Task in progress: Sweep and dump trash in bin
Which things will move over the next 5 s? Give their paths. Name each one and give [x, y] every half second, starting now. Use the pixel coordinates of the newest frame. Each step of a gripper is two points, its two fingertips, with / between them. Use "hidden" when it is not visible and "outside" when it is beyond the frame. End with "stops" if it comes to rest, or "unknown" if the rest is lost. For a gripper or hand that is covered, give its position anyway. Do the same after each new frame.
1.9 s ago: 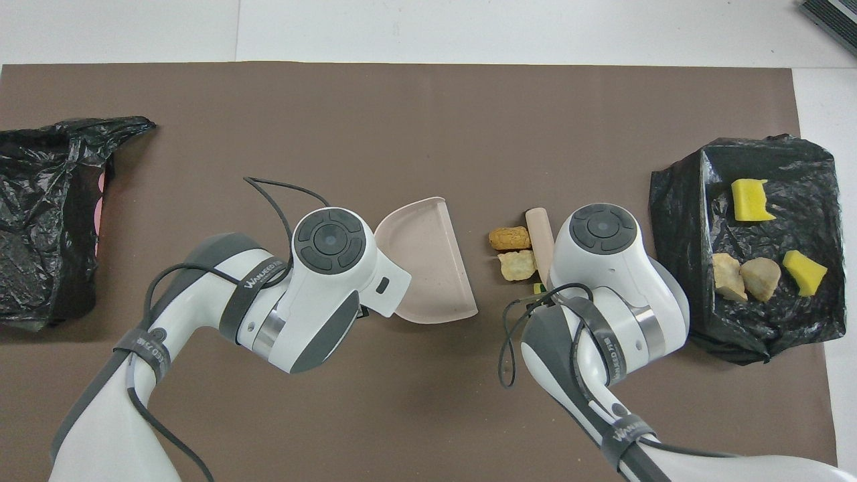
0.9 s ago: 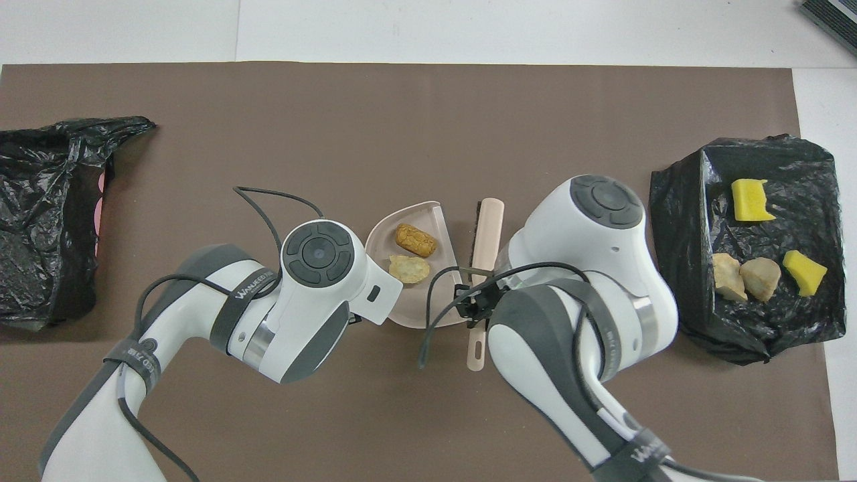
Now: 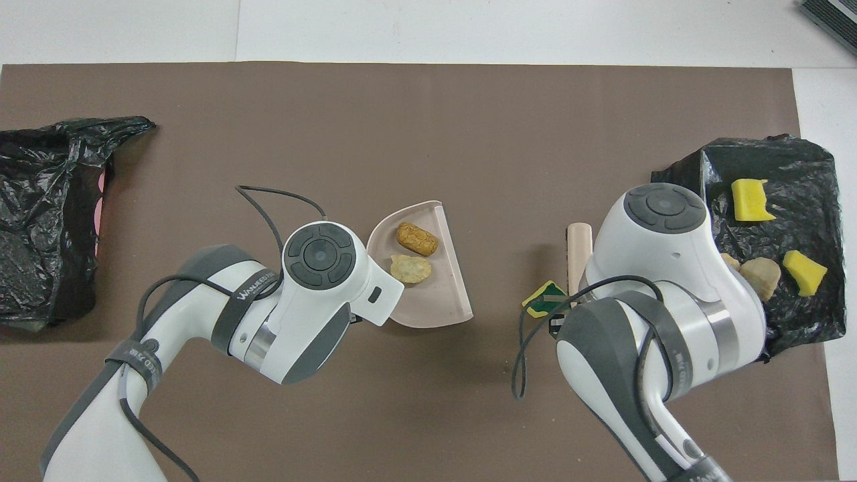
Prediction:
pale pink dustpan: [407, 268] [417, 279] [409, 284] [398, 283] [375, 266] [356, 250] [256, 213] [140, 190] [39, 186] [5, 204] hidden
beige hand brush: [578, 304] [546, 332] [457, 324] [482, 314] [480, 340] [465, 370] [452, 395] [444, 409] stops
golden brown nugget: [416, 240] [426, 249] [402, 252] [394, 249] [367, 230] [348, 217] [246, 177] [125, 153] [18, 149] hidden hidden
pale yellow food lump: [410, 269] [420, 280] [407, 280] [398, 280] [371, 261] [354, 248] [253, 212] [133, 192] [25, 190] hidden hidden
green and yellow sponge piece: [542, 299] [517, 295] [440, 262] [434, 263] [407, 245] [390, 230] [295, 191] [177, 168] [69, 165] hidden hidden
robot's left gripper: [360, 296]/[357, 280] [357, 302]/[354, 285] [353, 302]/[350, 286] [341, 295]/[340, 279] [310, 274]/[309, 257] [258, 245]/[257, 227] [157, 222]/[154, 202] [38, 210]/[34, 189] outside outside outside
robot's right gripper: [593, 372]/[579, 371] [517, 377]/[503, 375] [453, 363]/[440, 359] [488, 355]/[474, 352] [490, 385]/[475, 384] [470, 436]/[454, 435] [450, 453]/[436, 451] [449, 461]/[435, 460] [463, 455]/[425, 453] [505, 361]/[451, 355] [574, 286]/[519, 274]

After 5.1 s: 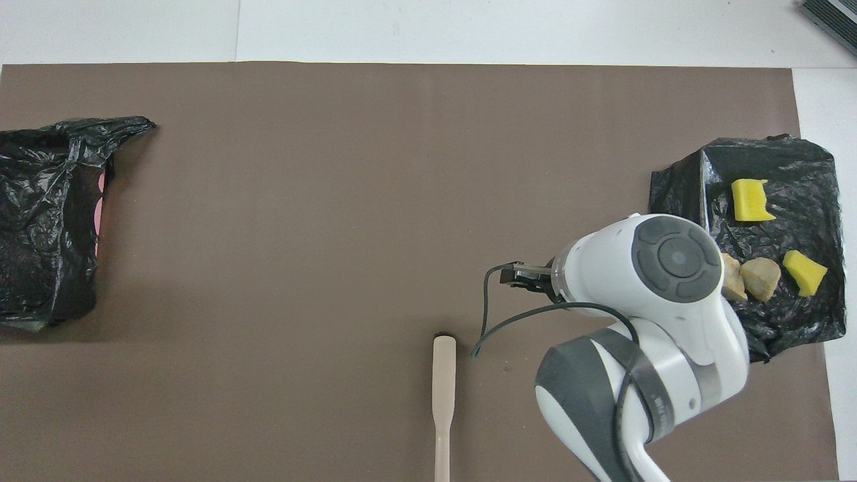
pale pink dustpan: hidden hidden hidden hidden [37, 194] [120, 181] [310, 158] [394, 158] [426, 161] [435, 168] [434, 174]
robot's left gripper: outside outside outside outside outside [114, 192]/[104, 174] [264, 208]/[248, 196] [386, 207]/[369, 202] [420, 209]/[403, 207] [437, 215]/[421, 214] [445, 215]/[415, 214]
robot's right gripper: [579, 281]/[523, 269] [617, 257]/[556, 241] [712, 232]/[644, 214] [832, 224]/[757, 205] outside/[791, 212] outside/[787, 214] outside/[780, 218] outside/[793, 231] outside/[782, 238] outside/[789, 244] outside/[789, 254]

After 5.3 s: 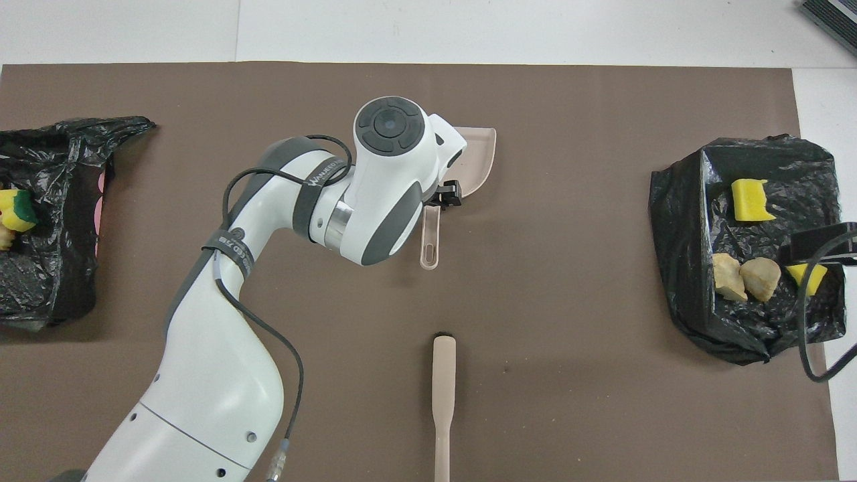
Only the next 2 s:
robot's left gripper: [440, 200]/[390, 201] [342, 185]/[285, 184] [202, 200]/[133, 192] [83, 226]/[2, 212] [78, 228]/outside

